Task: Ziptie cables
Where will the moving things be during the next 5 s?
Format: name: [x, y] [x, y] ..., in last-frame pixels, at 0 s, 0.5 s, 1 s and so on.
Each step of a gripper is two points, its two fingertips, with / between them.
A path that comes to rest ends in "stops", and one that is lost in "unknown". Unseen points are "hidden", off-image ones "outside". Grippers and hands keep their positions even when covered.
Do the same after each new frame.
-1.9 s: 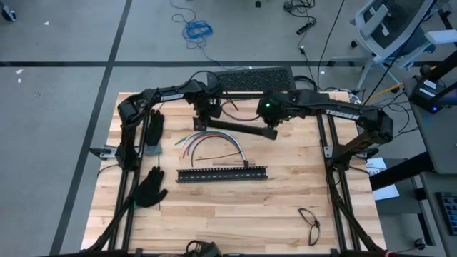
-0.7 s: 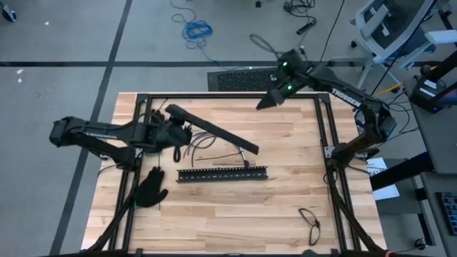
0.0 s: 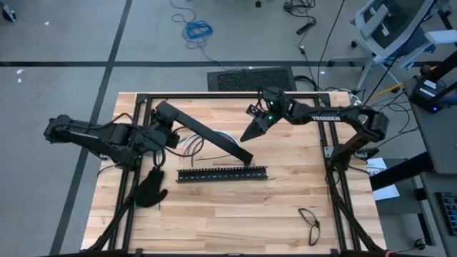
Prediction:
black cable duct cover: [206, 133] [206, 132] [209, 131] [209, 132] [213, 126] [213, 126] [214, 125] [216, 125] [218, 125] [225, 138] [227, 143]
robot's left gripper: [178, 112]/[178, 113] [178, 113]/[178, 113] [182, 113]/[182, 114] [184, 111]/[184, 115] [177, 113]/[177, 116] [175, 106]/[177, 111] [176, 112]/[177, 119] [180, 115]/[183, 121] [174, 108]/[175, 114] [174, 129]/[175, 136] [181, 149]/[182, 157]
robot's right gripper: [240, 140]/[240, 141] [232, 146]/[232, 147] [229, 146]/[227, 146] [230, 152]/[230, 152] [234, 136]/[234, 136] [233, 137]/[233, 137] [234, 135]/[234, 135] [233, 131]/[233, 131] [234, 132]/[234, 132] [247, 148]/[247, 148] [247, 148]/[247, 148]

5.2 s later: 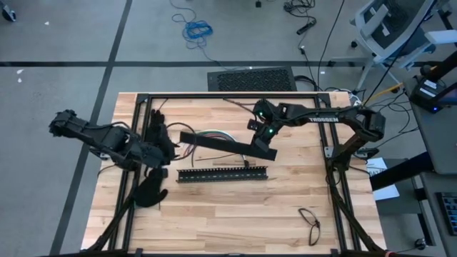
black cable duct cover: [228, 146] [227, 147] [226, 148] [225, 149] [225, 148] [224, 148] [224, 148] [225, 151] [227, 142] [230, 124] [235, 122]
robot's left gripper: [180, 147]/[180, 155] [182, 140]/[181, 153] [182, 135]/[177, 150] [184, 126]/[181, 142] [183, 122]/[181, 136] [182, 124]/[180, 134] [182, 124]/[180, 134] [182, 129]/[179, 139] [188, 129]/[186, 139] [205, 116]/[204, 127] [206, 118]/[205, 129]
robot's right gripper: [248, 153]/[248, 153] [248, 159]/[248, 159] [247, 159]/[247, 159] [242, 157]/[242, 157] [242, 158]/[242, 158] [242, 157]/[242, 157] [239, 155]/[239, 154] [235, 144]/[234, 142] [242, 115]/[243, 105] [241, 122]/[242, 111] [236, 136]/[237, 126]

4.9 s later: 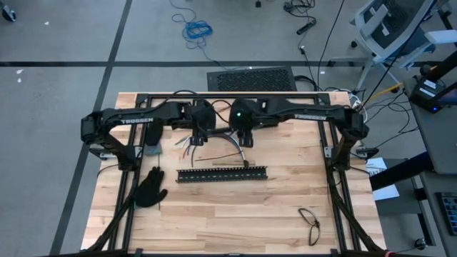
robot's left gripper: [207, 118]/[206, 129] [199, 122]/[198, 132] [190, 130]/[190, 140] [190, 128]/[191, 138] [189, 127]/[191, 137] [189, 127]/[192, 137] [184, 104]/[189, 114] [194, 108]/[198, 118] [190, 112]/[193, 122] [193, 119]/[195, 128] [206, 113]/[208, 122]
robot's right gripper: [237, 133]/[238, 123] [242, 129]/[244, 119] [265, 116]/[269, 110] [262, 114]/[265, 111] [264, 121]/[267, 117] [269, 121]/[269, 121] [269, 120]/[269, 120] [262, 132]/[262, 132] [260, 139]/[260, 139] [262, 143]/[263, 140] [261, 140]/[263, 134]

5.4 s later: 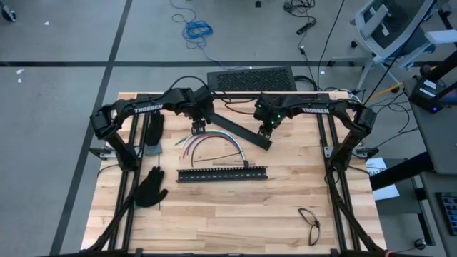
black cable duct cover: [235, 128] [235, 128] [233, 127] [246, 126] [243, 123] [239, 132] stops
robot's left gripper: [201, 114]/[203, 123] [201, 114]/[202, 123] [199, 115]/[200, 124] [198, 100]/[200, 110] [204, 107]/[205, 116] [212, 110]/[212, 120] [203, 113]/[203, 122] [200, 112]/[200, 122] [199, 115]/[200, 125] [199, 116]/[199, 125] [209, 113]/[209, 123]
robot's right gripper: [262, 132]/[264, 128] [260, 137]/[263, 133] [262, 138]/[262, 138] [276, 127]/[276, 127] [264, 115]/[264, 115] [260, 117]/[260, 117] [275, 148]/[276, 145] [269, 153]/[272, 148] [264, 151]/[266, 149] [270, 153]/[270, 153] [265, 144]/[265, 144]

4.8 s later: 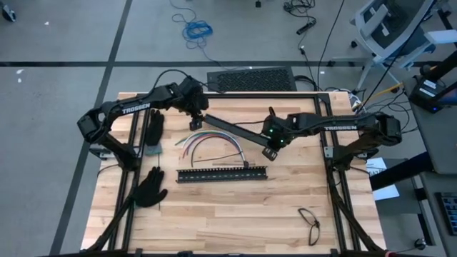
black cable duct cover: [240, 131] [236, 131] [236, 130] [236, 130] [236, 130] [235, 131] [232, 130] [226, 130] [213, 129] [219, 128] [223, 127]
robot's left gripper: [205, 111]/[206, 120] [206, 121]/[206, 130] [207, 118]/[207, 128] [209, 121]/[208, 131] [208, 115]/[209, 124] [207, 119]/[207, 119] [200, 123]/[200, 123] [198, 117]/[198, 117] [189, 101]/[188, 101] [195, 103]/[195, 103] [199, 101]/[199, 101]
robot's right gripper: [268, 147]/[268, 147] [263, 141]/[263, 141] [263, 138]/[263, 138] [260, 138]/[260, 138] [258, 136]/[258, 136] [257, 138]/[257, 138] [250, 134]/[251, 132] [256, 109]/[263, 105] [239, 114]/[242, 116] [225, 125]/[224, 128] [223, 133]/[222, 136]

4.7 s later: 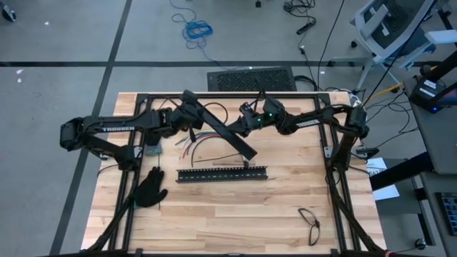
black cable duct cover: [220, 128] [224, 126] [221, 123] [222, 125] [222, 122] [221, 120] [220, 119] [218, 117] [218, 119] stops
robot's left gripper: [195, 102]/[195, 102] [202, 102]/[202, 102] [202, 97]/[203, 101] [200, 97]/[201, 102] [194, 86]/[196, 97] [179, 77]/[187, 90] [184, 102]/[191, 118] [183, 112]/[185, 128] [182, 110]/[186, 125] [189, 114]/[190, 130] [187, 110]/[189, 122]
robot's right gripper: [224, 128]/[224, 131] [221, 135]/[221, 136] [222, 137]/[222, 137] [223, 136]/[223, 137] [222, 134]/[222, 135] [229, 142]/[229, 142] [243, 133]/[243, 132] [248, 122]/[248, 121] [248, 122]/[248, 121] [244, 123]/[244, 122] [243, 123]/[244, 122]

